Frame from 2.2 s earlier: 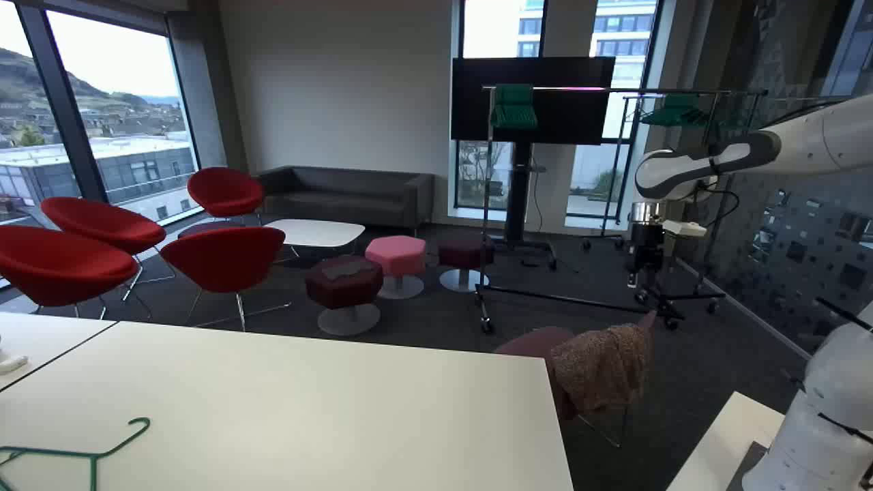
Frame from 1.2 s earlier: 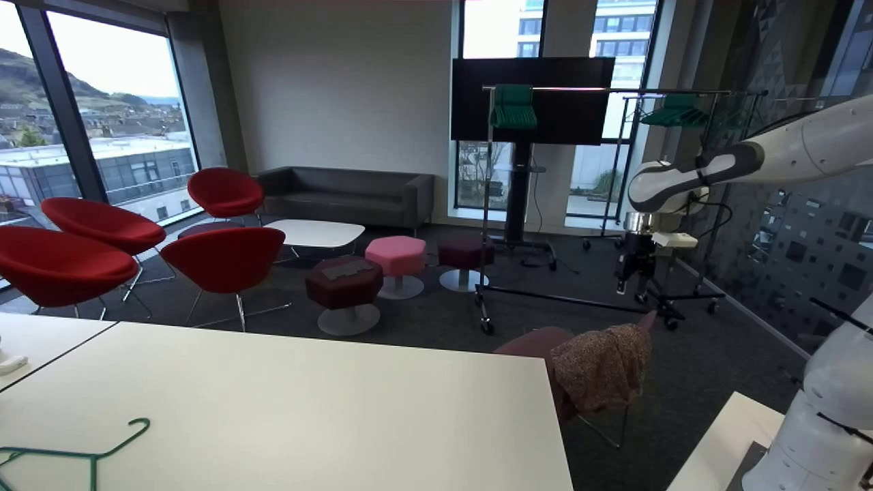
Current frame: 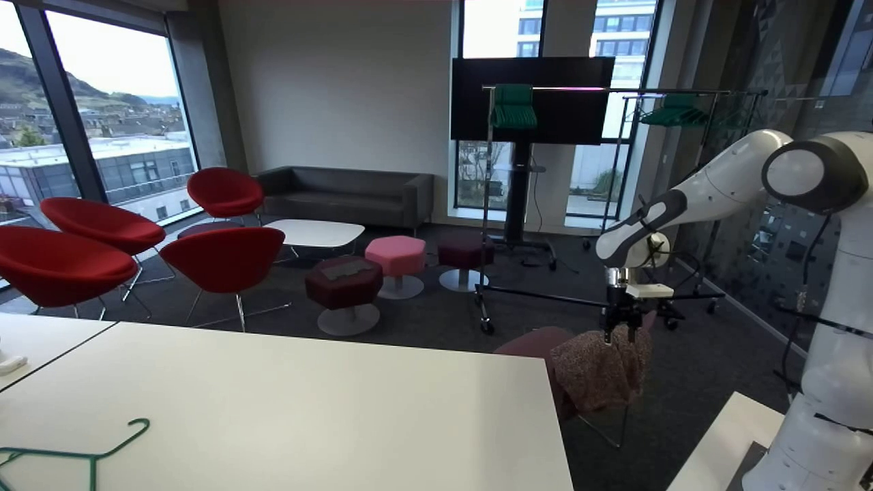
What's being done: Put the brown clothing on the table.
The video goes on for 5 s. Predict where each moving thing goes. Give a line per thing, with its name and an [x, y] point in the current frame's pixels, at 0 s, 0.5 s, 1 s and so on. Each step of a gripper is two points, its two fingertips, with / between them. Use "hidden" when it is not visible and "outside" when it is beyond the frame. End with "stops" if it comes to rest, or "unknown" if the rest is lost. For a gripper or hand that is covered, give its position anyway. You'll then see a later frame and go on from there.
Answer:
gripper: [632, 342]/[610, 345] [630, 358]/[609, 364] [619, 361]/[597, 363] [618, 363]/[595, 362] [625, 378]/[601, 377] [639, 372]/[615, 376] [624, 365]/[603, 368] [611, 364]/[604, 364] [618, 375]/[616, 375] [620, 366]/[619, 366] [613, 345]/[612, 345]

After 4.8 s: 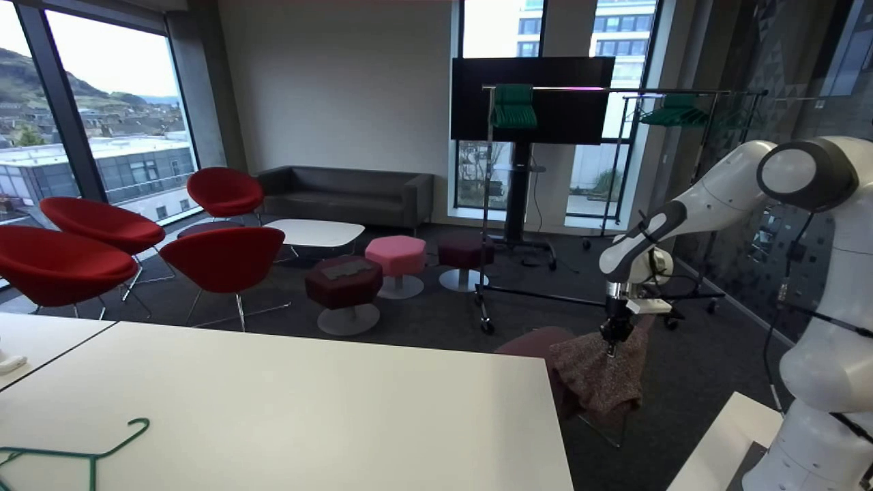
brown knitted sweater: [602, 374] [606, 359] [624, 351] [641, 361] [633, 358] [622, 350] [598, 324] [573, 299] [561, 312] [546, 317] [524, 343]
gripper: [614, 356]/[612, 356] [629, 328]/[627, 328] [663, 310]/[662, 311] [689, 298]/[687, 298] [685, 306]/[684, 307] [651, 283]/[650, 284] [612, 238]/[611, 239] [578, 210]/[577, 211] [556, 224]/[556, 225] [540, 220]/[540, 222] [517, 239]/[517, 242]

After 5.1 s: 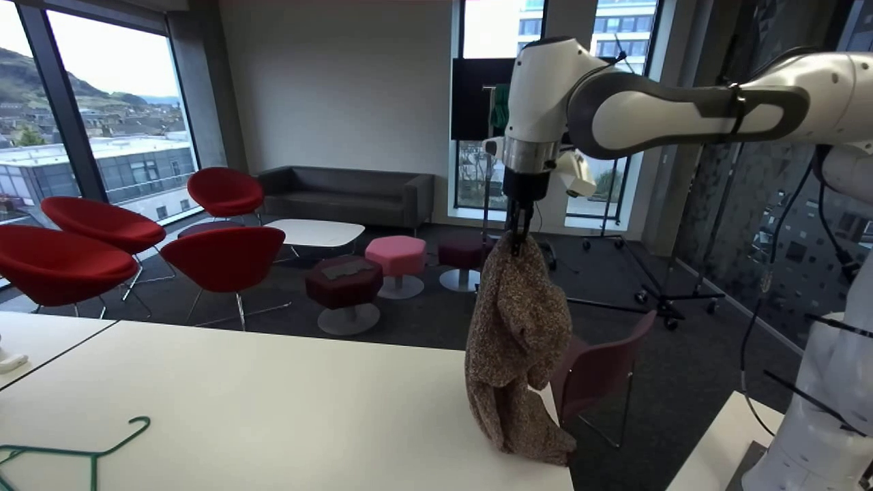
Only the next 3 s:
brown knitted sweater: [517, 352] [504, 399] [503, 413] stops
gripper: [514, 252]/[514, 254] [520, 309]/[519, 311] [533, 350]/[532, 352] [535, 383]/[534, 386] [534, 372]/[531, 387] [536, 304]/[534, 325] [549, 291]/[549, 311]

